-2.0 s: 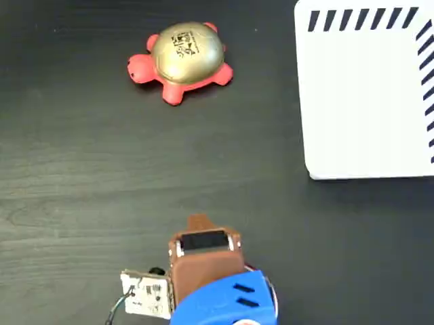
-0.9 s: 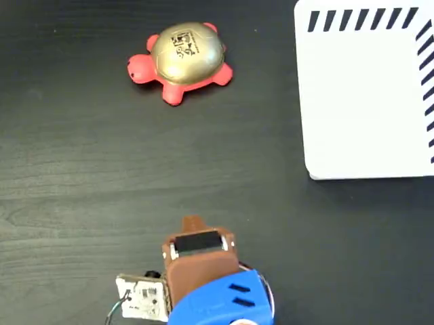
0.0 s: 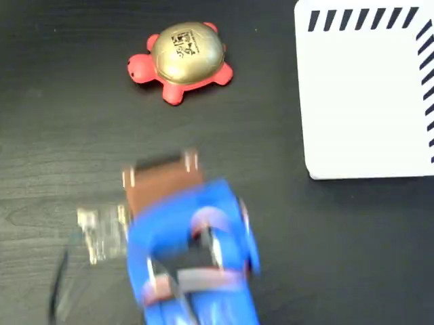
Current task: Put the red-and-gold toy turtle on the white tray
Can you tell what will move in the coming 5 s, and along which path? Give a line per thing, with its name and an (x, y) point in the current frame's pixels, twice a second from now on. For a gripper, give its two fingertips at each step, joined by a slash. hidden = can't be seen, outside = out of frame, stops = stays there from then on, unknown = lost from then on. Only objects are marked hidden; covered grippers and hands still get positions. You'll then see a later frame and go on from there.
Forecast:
red-and-gold toy turtle: (183, 62) (183, 62) hidden (183, 62) (183, 62) (183, 62) (183, 62) (183, 62) (184, 62) (188, 60) (211, 32)
brown robot gripper: (165, 181)/(167, 190) (170, 108)/(174, 125) (177, 53)/(184, 92) (186, 35)/(191, 88) (194, 27)/(199, 86) (198, 23)/(204, 83) (200, 23)/(206, 83) (197, 23)/(203, 84) (194, 31)/(201, 83) (198, 34)/(205, 80) (222, 8)/(225, 58)

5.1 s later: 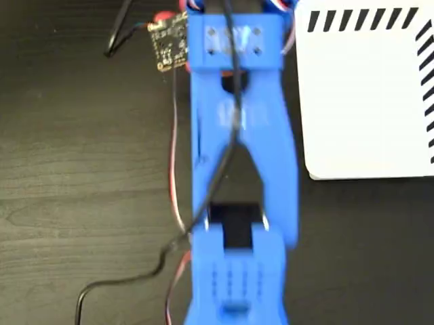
red-and-gold toy turtle: (214, 27) (259, 18) (354, 45) (377, 66) (373, 74) (369, 78) (366, 81) (364, 83) stops
brown robot gripper: (226, 4)/(229, 54) (275, 2)/(270, 47) (375, 27)/(357, 75) (398, 49)/(378, 94) (396, 53)/(375, 104) (396, 49)/(373, 112) (372, 35)/(353, 91) (336, 17)/(326, 57) (286, 4)/(283, 27) (172, 38)/(174, 49) (176, 136)/(177, 141)

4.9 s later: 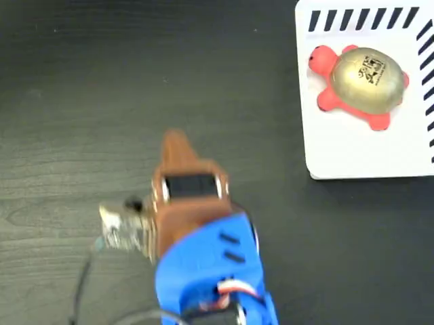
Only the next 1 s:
brown robot gripper: (174, 130)/(176, 135) (184, 172)/(185, 176) (193, 213)/(195, 217)

